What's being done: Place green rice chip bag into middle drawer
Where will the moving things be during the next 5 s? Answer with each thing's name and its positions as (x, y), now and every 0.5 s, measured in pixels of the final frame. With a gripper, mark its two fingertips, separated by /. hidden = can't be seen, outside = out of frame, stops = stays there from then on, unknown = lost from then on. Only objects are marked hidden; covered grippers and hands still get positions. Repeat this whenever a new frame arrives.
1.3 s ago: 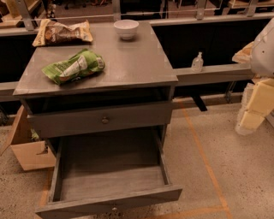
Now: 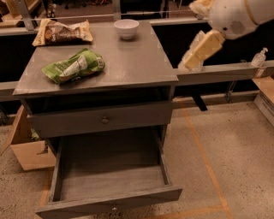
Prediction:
green rice chip bag: (75, 67) (75, 67) (75, 67) (75, 67) (75, 67) (75, 67) (74, 67) (74, 67) (77, 68) (82, 74) (85, 87)
robot gripper: (182, 68)/(191, 6) (141, 51)/(148, 1) (121, 47)/(128, 0) (111, 53)/(118, 6) (100, 64)/(110, 23) (89, 70)/(99, 34) (83, 71)/(91, 41) (79, 69)/(85, 45) (82, 65)/(85, 51) (87, 64)/(86, 58) (89, 73)/(87, 68)

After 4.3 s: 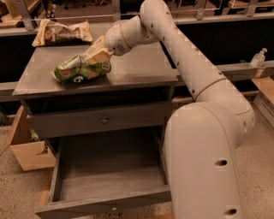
green rice chip bag: (81, 69) (84, 83) (87, 96) (95, 126) (97, 141) (98, 147) (100, 154) (101, 160) (103, 165) (104, 169) (107, 174)
robot gripper: (86, 61)/(86, 55) (88, 70)/(87, 65) (90, 79)/(88, 75) (97, 111)/(95, 107) (98, 129)/(97, 125) (99, 135)/(98, 131) (101, 145)/(100, 141) (103, 153)/(102, 150) (104, 158)/(104, 155) (106, 162)/(106, 156) (107, 165)/(109, 150)

